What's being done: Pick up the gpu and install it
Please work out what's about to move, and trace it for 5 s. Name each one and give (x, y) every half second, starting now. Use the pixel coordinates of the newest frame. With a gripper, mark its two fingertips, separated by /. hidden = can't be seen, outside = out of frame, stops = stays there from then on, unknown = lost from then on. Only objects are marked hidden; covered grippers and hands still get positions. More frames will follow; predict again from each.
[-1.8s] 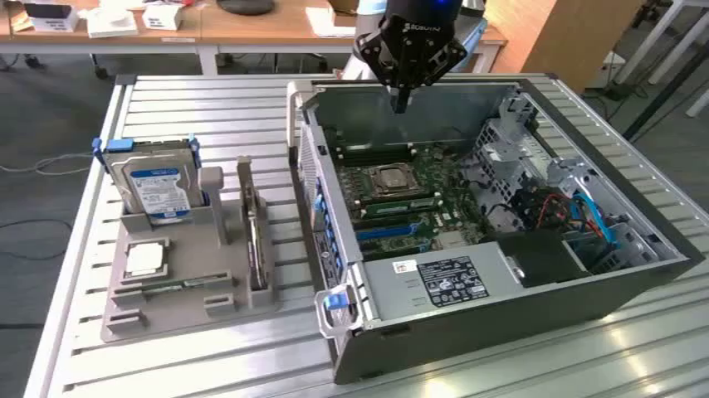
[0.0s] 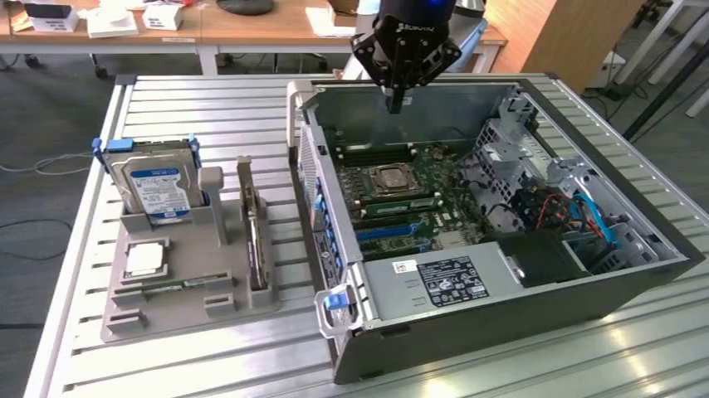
black two-finger robot gripper: (391, 113)/(397, 113) (385, 113)/(391, 113) (379, 113)/(385, 113) (374, 114)/(379, 114) (368, 114)/(373, 114) (362, 114)/(367, 114) (356, 115)/(361, 115) (350, 115)/(355, 115) (343, 115)/(349, 115) (336, 115)/(342, 115) (329, 115)/(335, 115)

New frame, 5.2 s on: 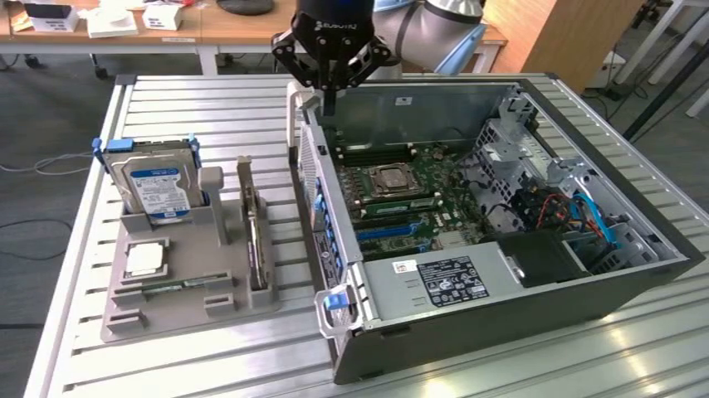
black two-finger robot gripper: (326, 115)/(332, 115) (319, 116)/(325, 116) (311, 116)/(317, 116) (302, 116)/(309, 116) (295, 116)/(301, 116) (287, 117)/(293, 117) (278, 117)/(285, 117) (269, 118)/(275, 118) (259, 119)/(265, 119) (252, 120)/(259, 120) (248, 121)/(254, 121)

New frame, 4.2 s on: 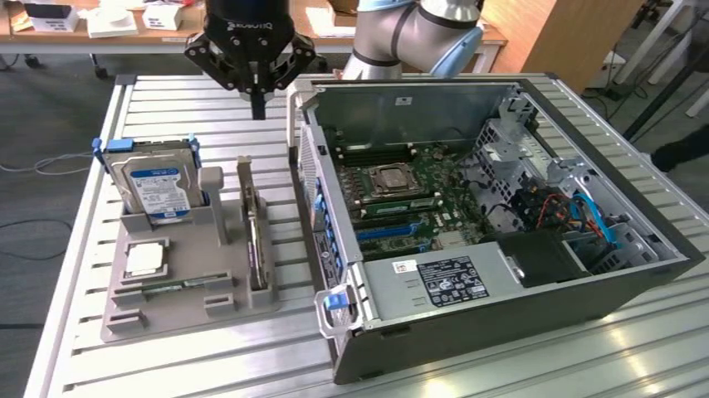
black two-finger robot gripper: (255, 119)/(261, 119) (250, 120)/(257, 120) (246, 121)/(252, 121) (241, 122)/(248, 122) (237, 122)/(243, 122) (235, 126)/(241, 126) (235, 132)/(241, 132) (235, 137)/(241, 137) (235, 142)/(241, 142) (235, 147)/(241, 147) (235, 150)/(241, 150)

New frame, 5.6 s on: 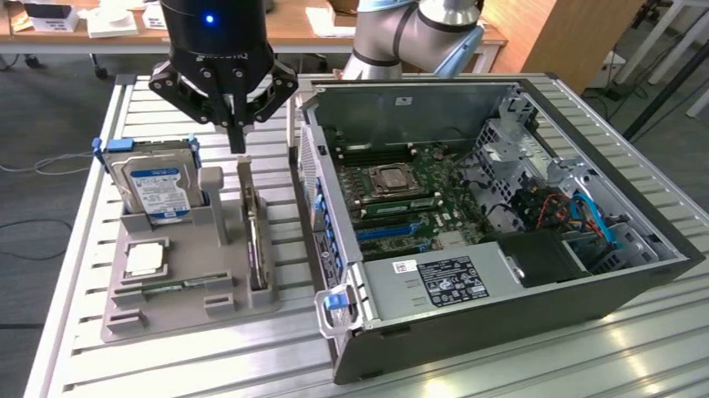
black two-finger robot gripper: (235, 153)/(241, 153) (231, 153)/(245, 153) (227, 153)/(248, 153) (223, 153)/(252, 153) (220, 154)/(255, 153) (221, 157)/(255, 156) (223, 162)/(256, 161) (223, 167)/(256, 166) (224, 172)/(257, 170) (225, 175)/(257, 174) (225, 178)/(257, 177)

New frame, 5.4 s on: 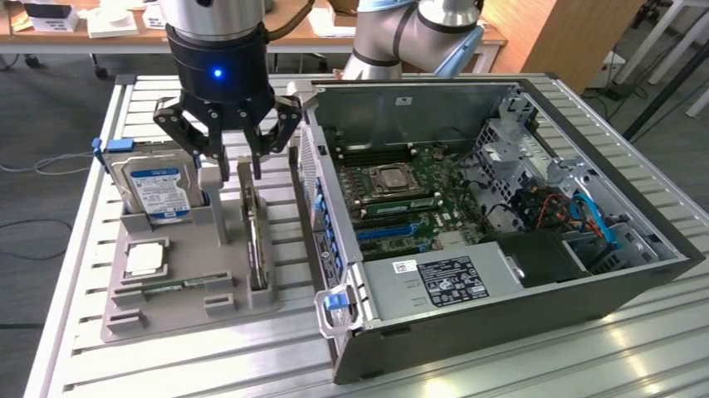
black two-finger robot gripper: (226, 180)/(257, 179) (226, 181)/(257, 180) (227, 184)/(258, 183) (228, 188)/(258, 187) (228, 193)/(259, 192) (229, 198)/(259, 196) (229, 201)/(259, 199) (230, 205)/(260, 204) (230, 208)/(260, 207) stops

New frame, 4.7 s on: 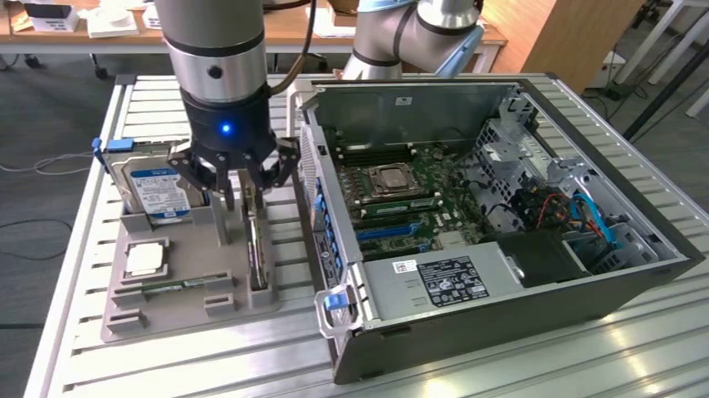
black two-finger robot gripper: (230, 210)/(260, 208) (231, 212)/(260, 210) (232, 214)/(260, 212) (232, 216)/(260, 213) (232, 218)/(261, 216) (232, 221)/(261, 219) (233, 223)/(261, 221) (233, 226)/(261, 223) stops

